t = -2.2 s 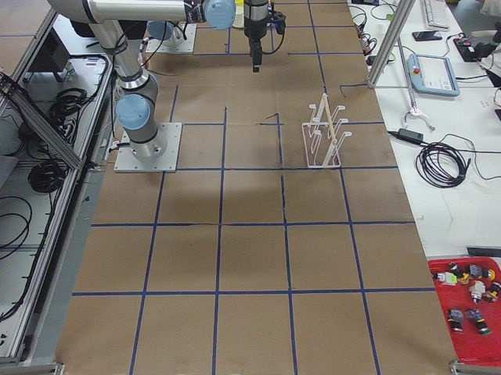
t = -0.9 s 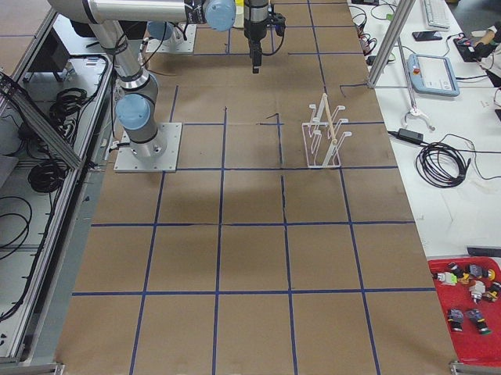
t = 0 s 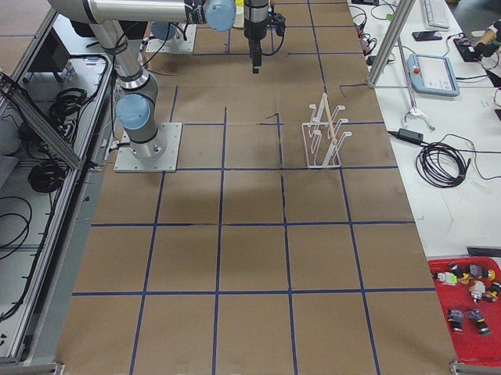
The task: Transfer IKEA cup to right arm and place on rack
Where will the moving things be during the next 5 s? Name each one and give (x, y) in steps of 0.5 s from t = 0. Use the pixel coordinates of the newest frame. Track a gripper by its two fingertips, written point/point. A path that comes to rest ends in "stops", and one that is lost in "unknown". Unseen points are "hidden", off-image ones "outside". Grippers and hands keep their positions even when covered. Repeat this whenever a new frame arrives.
robot's left gripper: outside outside outside outside/(262, 3) (266, 4)/(265, 13) (266, 10)/(265, 19) (265, 12)/(265, 19) (265, 16)/(265, 17) (268, 6)/(268, 6) outside outside
robot's right gripper: (253, 59)/(256, 73) (256, 58)/(259, 72) (257, 58)/(259, 72) (257, 57)/(259, 72) (260, 56)/(263, 70) (268, 54)/(271, 69) (272, 53)/(273, 70) (276, 50)/(273, 68) (284, 40)/(276, 60) (287, 37)/(276, 58) (291, 28)/(280, 50)

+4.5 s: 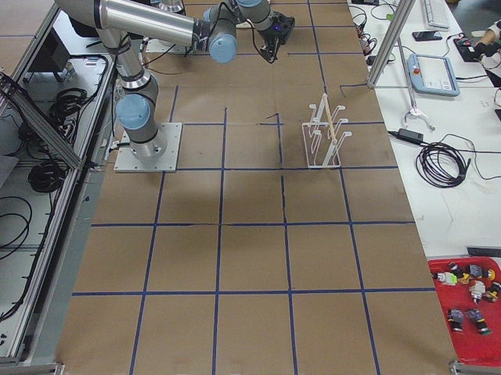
light blue cup: hidden hidden hidden hidden hidden (305, 8) (303, 11) (299, 16) (296, 20) stops
robot's left gripper: outside outside outside outside outside (299, 3)/(299, 3) (298, 6)/(298, 6) (292, 12)/(292, 12) (286, 16)/(286, 16) stops
robot's right gripper: (286, 38)/(276, 58) (291, 29)/(280, 50) (295, 19)/(284, 42) (296, 18)/(285, 41) (296, 20)/(285, 42) (298, 18)/(286, 41) (299, 22)/(288, 43) (297, 17)/(287, 39) (299, 14)/(288, 35) stops

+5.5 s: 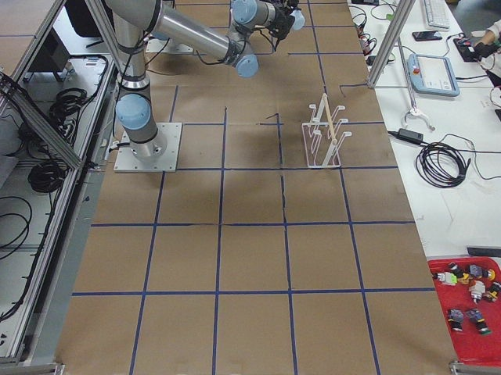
light blue cup: (297, 20) (297, 20) (297, 20) (297, 20) (297, 20) (304, 24) (315, 30) (327, 44) (341, 63) (349, 79) (350, 90)
robot's left gripper: (287, 16)/(287, 16) (287, 15)/(287, 15) (287, 15)/(287, 15) (289, 15)/(286, 15) (293, 13)/(283, 13) (296, 5)/(282, 6) outside outside outside outside/(311, 6) outside/(281, 4)
robot's right gripper: (300, 11)/(289, 31) (302, 10)/(292, 29) (301, 13)/(293, 27) (301, 13)/(293, 27) (301, 12)/(293, 27) (305, 14)/(297, 30) (316, 22)/(313, 40) (328, 35)/(330, 52) (338, 56)/(343, 70) (352, 74)/(359, 86) (351, 86)/(358, 97)

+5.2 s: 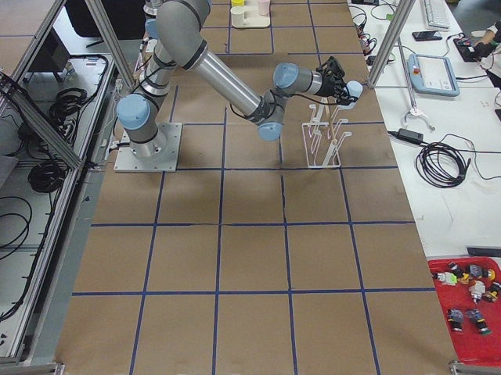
light blue cup: (350, 94) (347, 98) (344, 104) (341, 111) (338, 116) stops
robot's left gripper: outside/(276, 1) outside outside outside outside outside/(240, 3) (240, 8)/(240, 16) (239, 12)/(239, 20) (238, 16)/(238, 21) (241, 13)/(241, 13) outside
robot's right gripper: (351, 88)/(357, 100) (348, 94)/(354, 106) (343, 93)/(351, 109) (344, 87)/(353, 103) (342, 53)/(351, 71) (335, 24)/(339, 47) (327, 5)/(324, 31) (324, 6)/(319, 31) stops

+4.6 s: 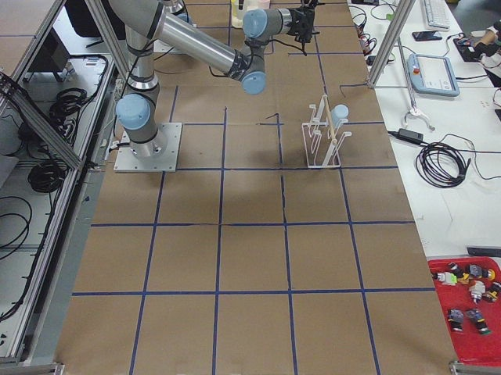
cream white cup: (239, 12) hidden hidden hidden hidden hidden hidden (303, 8) (303, 11) (302, 17) (301, 22)
robot's left gripper: (242, 10)/(242, 10) outside outside outside outside outside outside (304, 3)/(303, 3) (292, 12)/(292, 12) (291, 17)/(291, 17) (291, 18)/(291, 18)
robot's right gripper: (324, 7)/(319, 32) (324, 6)/(319, 32) (324, 7)/(319, 32) (324, 7)/(319, 32) (324, 7)/(319, 32) (324, 7)/(318, 32) (321, 12)/(314, 35) (319, 22)/(309, 43) (316, 23)/(306, 43) (312, 23)/(302, 43) (307, 20)/(298, 40)

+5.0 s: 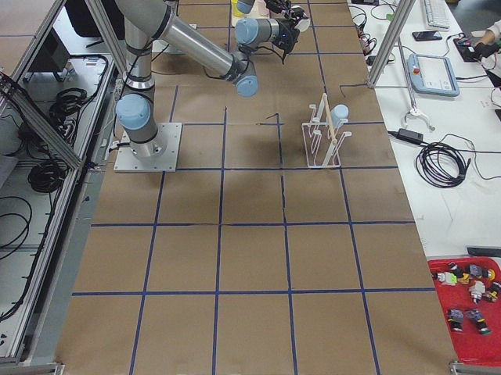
cream white cup: (301, 23) (301, 22) (301, 22) (301, 22) (301, 22) (301, 22) (301, 22) (301, 22) (304, 23) (314, 26) (326, 34)
robot's left gripper: (291, 18)/(291, 18) (291, 19)/(291, 19) (291, 19)/(291, 19) (291, 19)/(291, 19) (291, 18)/(291, 18) (291, 18)/(291, 18) (291, 18)/(291, 18) (292, 16)/(291, 16) (298, 15)/(289, 15) (301, 9)/(286, 9) outside
robot's right gripper: (307, 19)/(298, 40) (305, 15)/(296, 35) (307, 13)/(298, 33) (306, 13)/(298, 33) (306, 14)/(297, 34) (307, 13)/(298, 32) (307, 14)/(300, 31) (307, 15)/(301, 30) (308, 14)/(302, 29) (319, 17)/(312, 32) (333, 27)/(327, 43)

